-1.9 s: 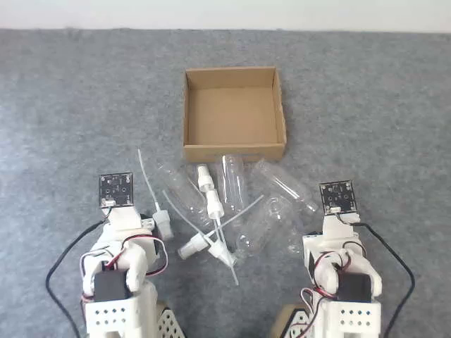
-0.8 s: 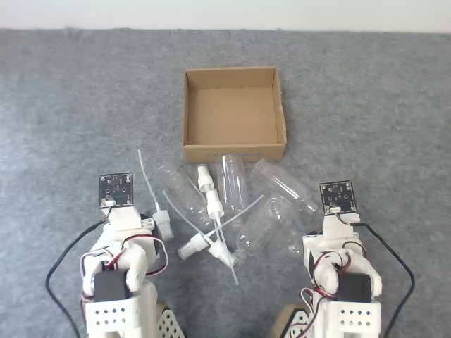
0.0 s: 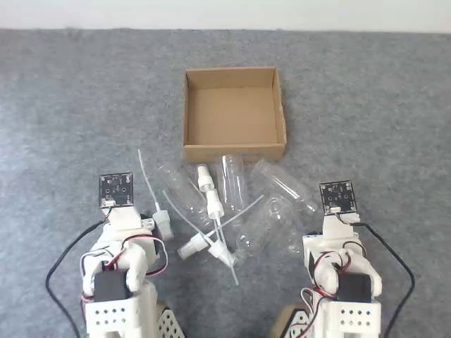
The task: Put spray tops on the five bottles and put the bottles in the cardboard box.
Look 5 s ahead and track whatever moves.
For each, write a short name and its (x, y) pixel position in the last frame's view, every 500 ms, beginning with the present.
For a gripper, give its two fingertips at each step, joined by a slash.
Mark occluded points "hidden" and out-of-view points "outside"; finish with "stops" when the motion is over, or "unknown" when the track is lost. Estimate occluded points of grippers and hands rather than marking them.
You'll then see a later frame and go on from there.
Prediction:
right gripper: (318, 233)/(327, 232) (318, 233)/(327, 232) (318, 233)/(327, 232) (318, 233)/(327, 232) (320, 230)/(329, 229) (330, 219)/(340, 219) (352, 193)/(362, 193) (344, 193)/(362, 189) (314, 206)/(340, 196) (276, 222)/(305, 207) (272, 230)/(301, 215)

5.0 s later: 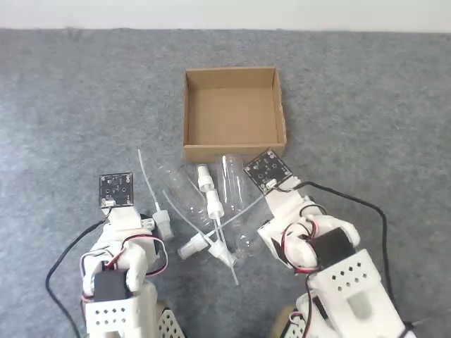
clear plastic bottle: (259, 227) (262, 231) (265, 232) (269, 234) stops
right gripper: (272, 230)/(301, 215) (283, 226)/(309, 211) (299, 226)/(325, 210) (315, 226)/(341, 210) (328, 225)/(353, 209) (328, 221)/(354, 205) (328, 213)/(353, 197) (322, 204)/(349, 189) (319, 203)/(347, 187) (319, 205)/(348, 188) (319, 207)/(349, 189)

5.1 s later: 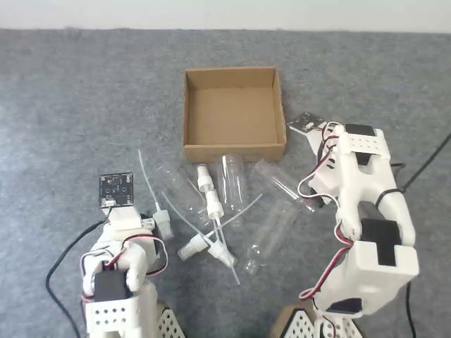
clear plastic bottle: hidden (358, 216) (325, 196) (286, 188) (285, 185) (289, 183) stops
white spray top with tube: (157, 207) (157, 207) (157, 207) (157, 207) (157, 207) (157, 207) (157, 207) (157, 207) (157, 207) (153, 210) (130, 223)
left gripper: (131, 221)/(140, 220) (131, 221)/(140, 220) (131, 221)/(140, 220) (133, 221)/(142, 219) (140, 215)/(152, 215) (134, 198)/(154, 201) (130, 184)/(156, 190) (132, 184)/(155, 188) (135, 184)/(155, 187) (133, 186)/(150, 187) (112, 193)/(125, 193)
right gripper: (319, 207)/(349, 189) (327, 208)/(357, 190) (307, 196)/(336, 178) (267, 188)/(298, 172) (264, 181)/(298, 166) (268, 176)/(303, 164) stops

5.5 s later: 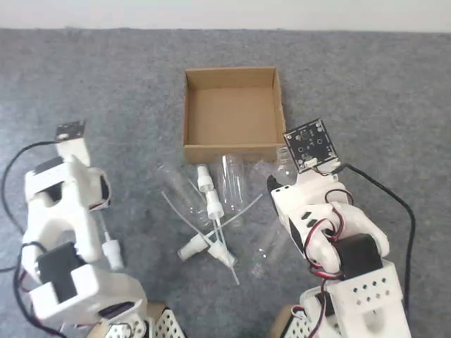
white spray top with tube: (107, 237) (99, 240) (95, 241) (99, 243) (106, 237) (97, 225) (92, 218) stops
left gripper: (92, 201)/(99, 199) (79, 206)/(86, 203) (75, 217)/(84, 213) (80, 226)/(89, 224) (78, 224)/(93, 217) (61, 212)/(91, 187) (44, 196)/(93, 158) (33, 192)/(86, 164) (20, 191)/(53, 200) (31, 180)/(60, 188) (62, 176)/(80, 198)

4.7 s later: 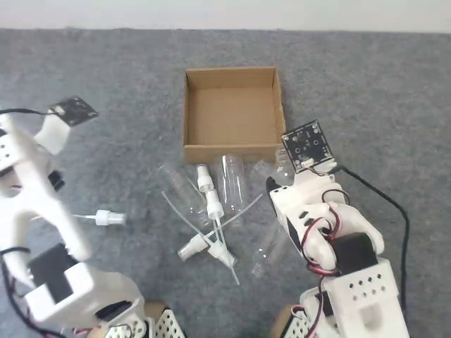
clear plastic bottle: (290, 183) (289, 183) (289, 183) (287, 184) (284, 185) (282, 185) (280, 185) (276, 185) (268, 185) (252, 191) (233, 199)
white spray top with tube: (92, 218) (92, 218) (91, 217) (89, 217) (88, 211) (87, 194) (87, 178) (90, 165) (99, 158) (109, 137) (119, 113)
left gripper: (35, 175)/(63, 184) (79, 183)/(90, 207) (112, 198)/(111, 224) (122, 206)/(121, 228) (118, 201)/(120, 217) (107, 183)/(113, 198) (96, 166)/(106, 178) (92, 145)/(106, 152) (99, 118)/(115, 116) (98, 100)/(117, 94) (94, 83)/(118, 75)
right gripper: (268, 177)/(303, 164) (268, 176)/(303, 163) (268, 175)/(302, 163) (266, 176)/(301, 164) (263, 179)/(298, 165) (261, 179)/(296, 164) (259, 180)/(293, 164) (254, 180)/(288, 162) (244, 177)/(277, 159) (228, 186)/(258, 165) (210, 199)/(237, 174)

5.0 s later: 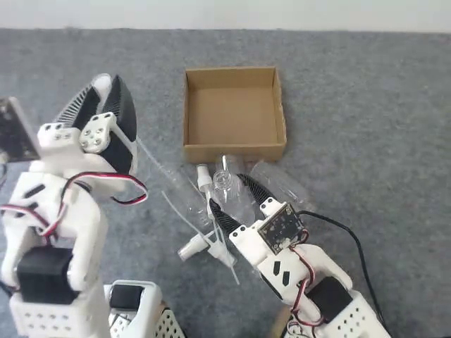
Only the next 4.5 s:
clear plastic bottle: (233, 199) (227, 205) (221, 211) (221, 211) (225, 206) (228, 202) stops
white spray top with tube: (119, 113) (143, 129) (158, 143) (183, 153) (203, 165) (215, 178) (218, 182) stops
left gripper: (94, 83)/(118, 75) (119, 99)/(144, 93) (135, 113)/(160, 111) (168, 124)/(191, 125) (190, 138)/(213, 142) (204, 150)/(231, 159) (189, 142)/(221, 152) (169, 139)/(202, 145) (158, 145)/(192, 149) (148, 150)/(181, 153)
right gripper: (210, 199)/(237, 174) (204, 206)/(229, 180) (199, 213)/(223, 187) (199, 213)/(223, 187) (203, 207)/(226, 182) (205, 204)/(229, 178) stops

